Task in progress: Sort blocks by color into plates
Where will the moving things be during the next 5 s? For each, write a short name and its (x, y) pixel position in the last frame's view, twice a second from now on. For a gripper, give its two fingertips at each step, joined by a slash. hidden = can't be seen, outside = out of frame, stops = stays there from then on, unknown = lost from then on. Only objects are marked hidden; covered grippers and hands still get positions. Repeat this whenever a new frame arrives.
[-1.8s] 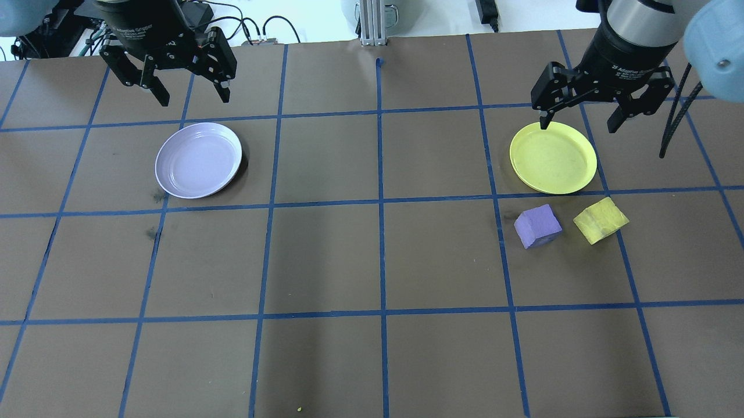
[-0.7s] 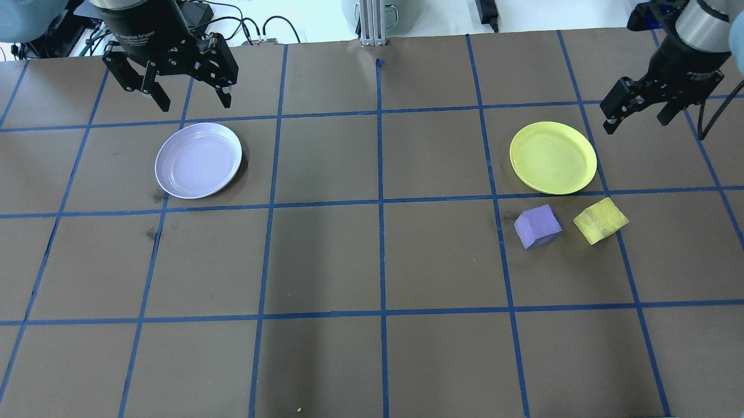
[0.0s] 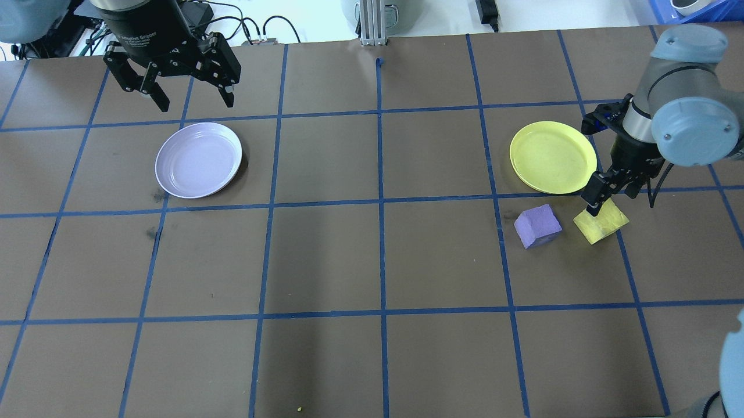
yellow foam block: (601, 221) (601, 221) (601, 221) (601, 220) (606, 200) (600, 156) (578, 150) (559, 152) (551, 152) (550, 152) hidden
robot's right gripper: (594, 210)/(631, 195) (591, 219)/(626, 203) (589, 223)/(612, 213) (599, 223)/(599, 223) (606, 206)/(606, 206) (605, 155)/(605, 155) (576, 149)/(578, 148) (544, 152)/(580, 146) (553, 145)/(592, 137) (538, 175)/(578, 167) (524, 222)/(562, 211)

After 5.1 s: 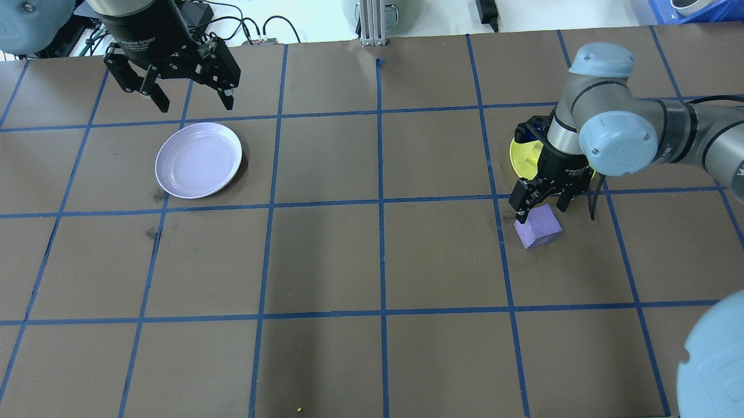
purple foam block: (537, 226) (537, 226) (534, 218) (495, 199) (401, 200) (343, 226) (332, 230) (327, 228) stops
robot's left gripper: (170, 110)/(230, 108) (170, 109)/(230, 107) (170, 108)/(230, 107) (169, 109)/(229, 107) (169, 110)/(229, 109) (169, 112)/(229, 112) (169, 112)/(229, 112) (171, 113)/(230, 113) (184, 129)/(242, 128) (234, 162)/(287, 158) (259, 196)/(308, 191)
robot's right gripper: (524, 222)/(562, 212) (540, 229)/(543, 228) (540, 226)/(540, 226) (515, 196)/(515, 196) (419, 197)/(419, 197) (344, 226)/(352, 226) (313, 228)/(357, 228) (316, 200)/(361, 202) (397, 163)/(443, 156) (483, 150)/(529, 134) (498, 140)/(547, 121)

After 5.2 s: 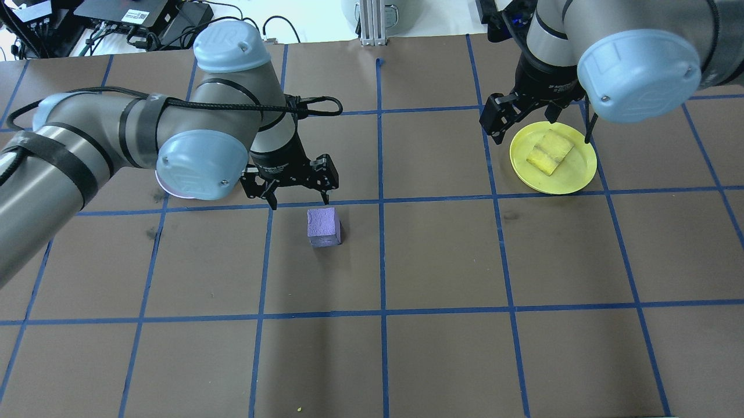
purple foam block: (323, 226) (323, 226) (323, 226) (323, 226) (322, 226) (287, 207) (228, 174) (192, 148) (194, 148) stops
robot's left gripper: (273, 205)/(322, 199) (296, 220)/(341, 217) (302, 223)/(345, 221) (319, 228)/(335, 227) (321, 224)/(327, 224) (274, 205)/(280, 205) (225, 163)/(231, 163) (193, 146)/(199, 146) (182, 145)/(211, 147) (177, 137)/(215, 139) (172, 127)/(211, 130)

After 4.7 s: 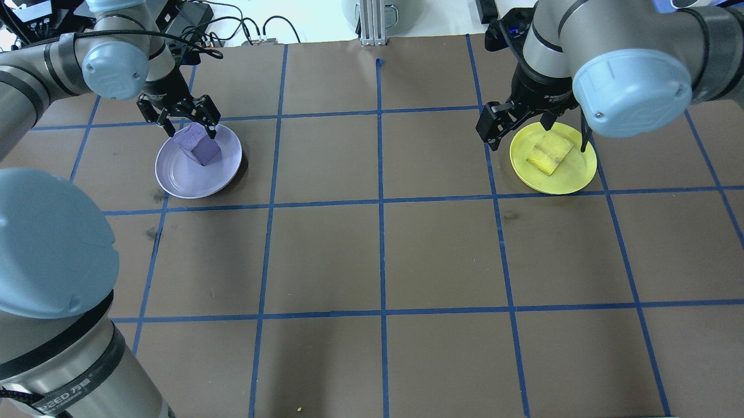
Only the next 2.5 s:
robot's left gripper: (177, 136)/(215, 138) (167, 120)/(209, 122) (174, 98)/(226, 99) (168, 114)/(231, 114) (170, 136)/(233, 136) (169, 136)/(232, 136)

